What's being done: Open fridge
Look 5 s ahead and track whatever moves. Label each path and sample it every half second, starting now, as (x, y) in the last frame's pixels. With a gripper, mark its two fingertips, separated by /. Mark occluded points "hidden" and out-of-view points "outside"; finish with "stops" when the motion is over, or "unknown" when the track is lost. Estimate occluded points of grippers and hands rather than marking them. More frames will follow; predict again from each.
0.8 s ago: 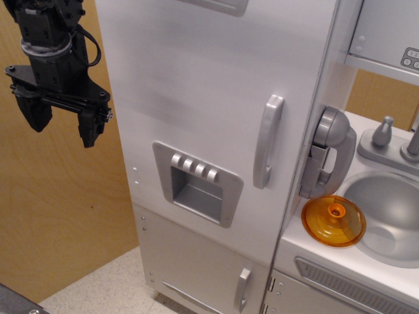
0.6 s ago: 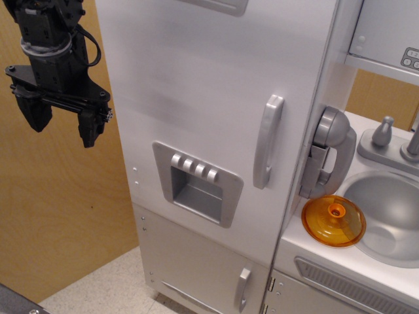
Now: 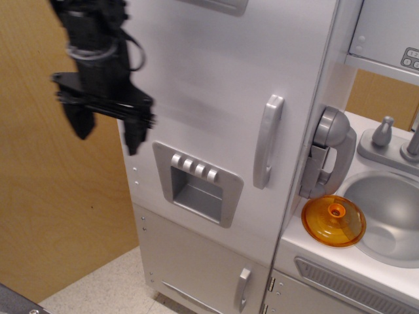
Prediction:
silver upper fridge door: (211, 109) (211, 109) (211, 109) (211, 109) (209, 110) (208, 111) (206, 113) (190, 120) (180, 124) stops
black robot gripper: (83, 139)/(132, 154) (143, 149)/(194, 166) (200, 150)/(256, 168) (224, 142)/(276, 158) (229, 146)/(271, 159) (235, 150)/(265, 160) (240, 154)/(260, 162) (184, 172)/(217, 186) (159, 205)/(209, 231) (217, 239)/(278, 273) (269, 235)/(332, 268)

